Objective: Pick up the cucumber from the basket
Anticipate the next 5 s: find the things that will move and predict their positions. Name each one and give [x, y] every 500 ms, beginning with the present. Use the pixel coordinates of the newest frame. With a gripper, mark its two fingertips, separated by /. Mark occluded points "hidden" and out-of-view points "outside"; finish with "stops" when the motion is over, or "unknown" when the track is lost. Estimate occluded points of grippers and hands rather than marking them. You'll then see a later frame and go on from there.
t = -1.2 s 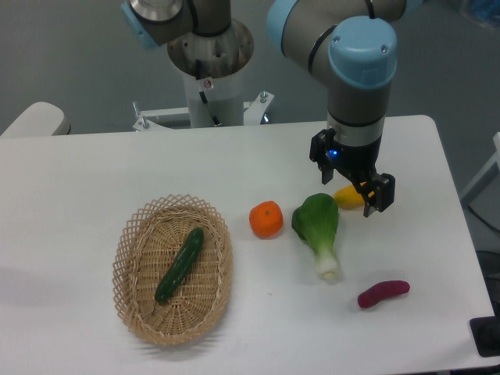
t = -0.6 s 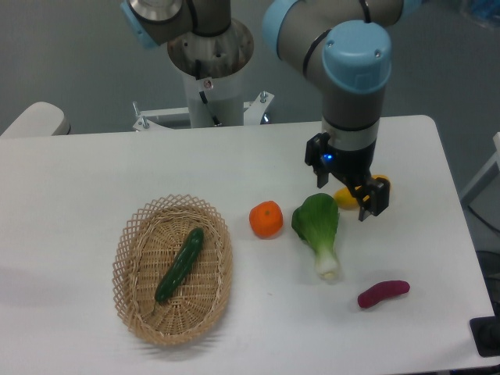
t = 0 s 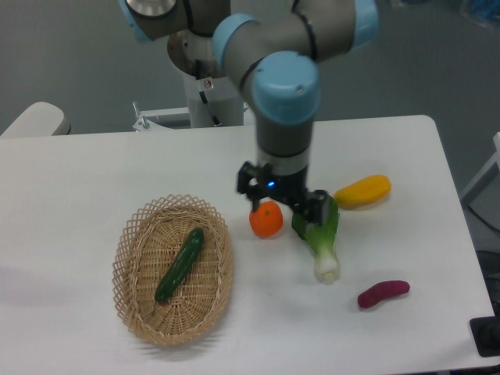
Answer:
dark green cucumber: [180, 265] [180, 265] [180, 265] [180, 265] [180, 265] [179, 266] [179, 267] [212, 271] [279, 258] [327, 242] [343, 235]
gripper: [301, 228]/[255, 210] [250, 247]/[205, 236] [220, 263]/[179, 248] [203, 265]/[165, 249] [200, 269]/[162, 253] [190, 267]/[173, 260] [187, 269]/[176, 264] [213, 278]/[201, 274] [292, 256]/[281, 250] [347, 237]/[336, 230] [355, 236]/[344, 228]

